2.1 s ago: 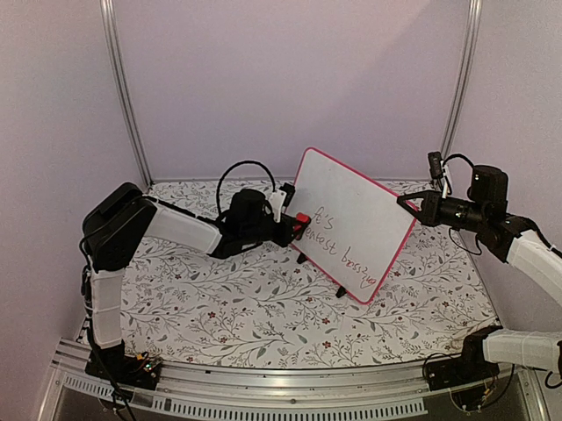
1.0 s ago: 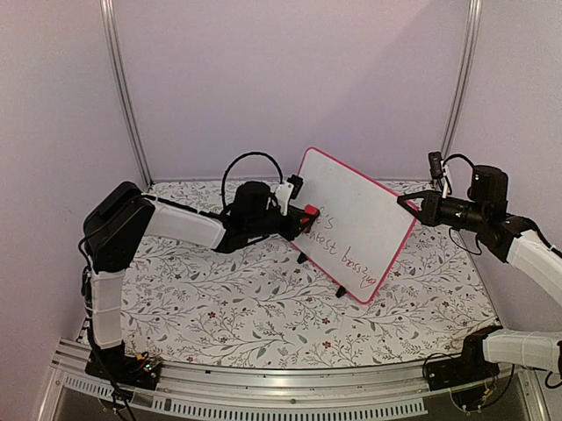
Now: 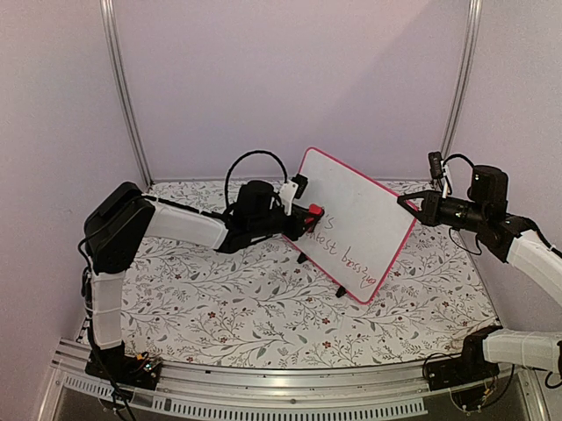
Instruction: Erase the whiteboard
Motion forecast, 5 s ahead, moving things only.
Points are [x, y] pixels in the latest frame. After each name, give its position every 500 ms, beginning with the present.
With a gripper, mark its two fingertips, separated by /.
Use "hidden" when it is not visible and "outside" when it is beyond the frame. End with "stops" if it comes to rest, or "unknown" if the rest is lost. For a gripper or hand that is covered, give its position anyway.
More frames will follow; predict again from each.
red and black eraser: [313, 218] [314, 215] [312, 218] [307, 223] [302, 227] [301, 232] [304, 231] [307, 230] [309, 228] [307, 232] [313, 213]
robot's left gripper: [312, 214]/[317, 218] [313, 210]/[319, 214] [309, 216]/[315, 219] [304, 219]/[310, 221] [300, 219]/[306, 222] [297, 229]/[302, 232] [306, 221]/[311, 224] [302, 234]/[308, 238] [311, 215]/[316, 219] [305, 228]/[311, 232] [312, 207]/[317, 211]

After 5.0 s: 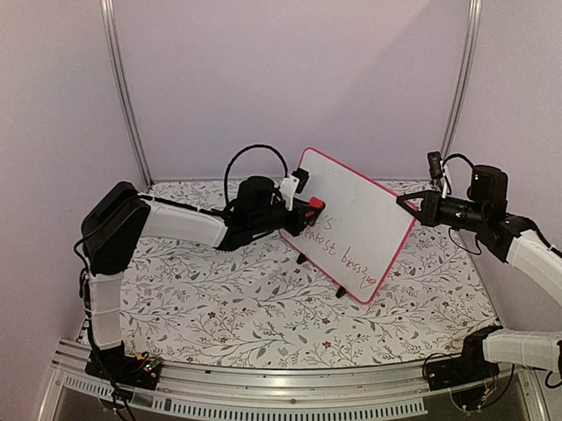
red and black eraser: [313, 211] [305, 231] [303, 236] [304, 236] [309, 226] [310, 228] [311, 226] [313, 219] stops
robot's left gripper: [312, 208]/[317, 211] [302, 227]/[308, 231] [305, 224]/[311, 228] [300, 236]/[305, 240] [311, 213]/[317, 217] [308, 227]/[313, 231] [306, 225]/[312, 229] [306, 227]/[311, 230] [315, 208]/[320, 211] [311, 224]/[316, 227] [316, 216]/[322, 219]

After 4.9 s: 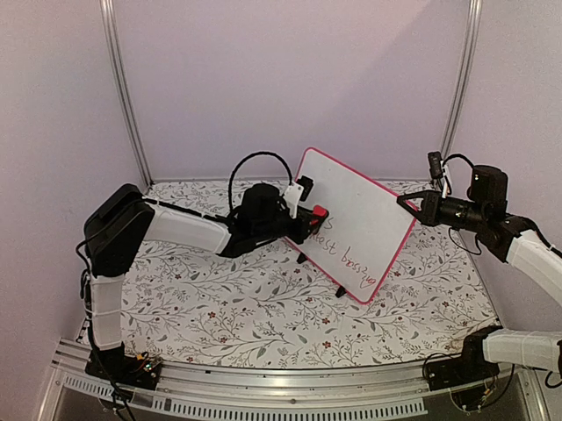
red and black eraser: [317, 219] [315, 230] [318, 226] [319, 229] [321, 230] [322, 235] [321, 235] [321, 234] [321, 233] [313, 235] [314, 237]
robot's left gripper: [316, 216]/[322, 219] [314, 225]/[320, 229] [320, 214]/[325, 218] [316, 229]/[321, 233] [321, 220]/[327, 223] [320, 231]/[326, 235] [321, 229]/[327, 233] [323, 220]/[329, 224] [318, 228]/[324, 231] [309, 230]/[314, 234] [312, 232]/[317, 236]

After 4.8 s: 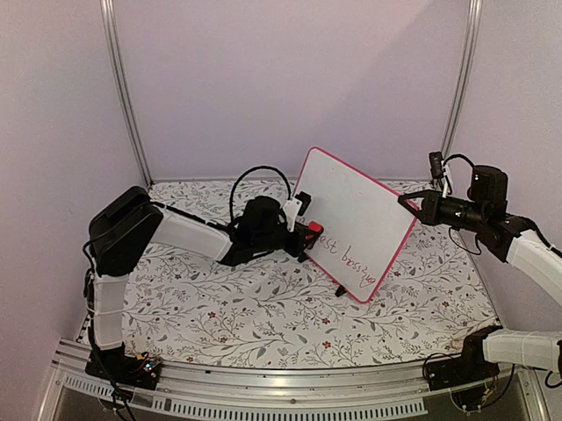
red and black eraser: [313, 235] [318, 240] [321, 230] [307, 222] [283, 224] [291, 223] [292, 225] [289, 231] [288, 235] [287, 238] [286, 242]
robot's left gripper: [311, 232]/[316, 235] [314, 233]/[320, 237] [319, 228]/[324, 232] [311, 216]/[317, 219] [282, 219]/[287, 222] [290, 220]/[295, 223] [289, 223]/[294, 226] [286, 232]/[292, 235] [287, 231]/[293, 234] [286, 236]/[291, 239] [284, 241]/[289, 244]

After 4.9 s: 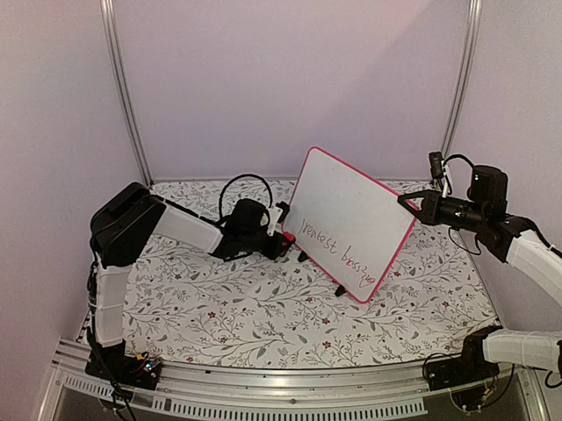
red and black eraser: [285, 243] [290, 239] [294, 233] [299, 222] [299, 227] [297, 240] [302, 229] [302, 227] [292, 237] [296, 238] [302, 228]
robot's left gripper: [284, 241]/[289, 244] [287, 238]/[293, 241] [293, 229]/[298, 233] [298, 218]/[303, 222] [298, 227]/[303, 230] [294, 236]/[299, 240] [300, 225]/[305, 229] [301, 223]/[306, 226] [289, 234]/[294, 237] [294, 234]/[298, 238] [303, 224]/[307, 228]

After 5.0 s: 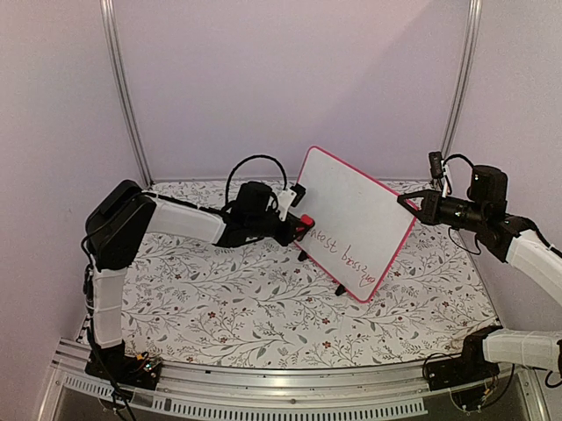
red and black eraser: [303, 227] [300, 236] [299, 240] [299, 241] [303, 236] [302, 240] [302, 244] [303, 245] [307, 239] [311, 234] [312, 236]
robot's left gripper: [303, 224]/[307, 228] [299, 233]/[304, 237] [295, 238]/[300, 242] [298, 238]/[303, 241] [303, 231]/[308, 234] [305, 226]/[310, 230] [302, 239]/[307, 242] [301, 244]/[305, 248] [305, 238]/[310, 242] [310, 230]/[315, 234] [312, 231]/[316, 235]

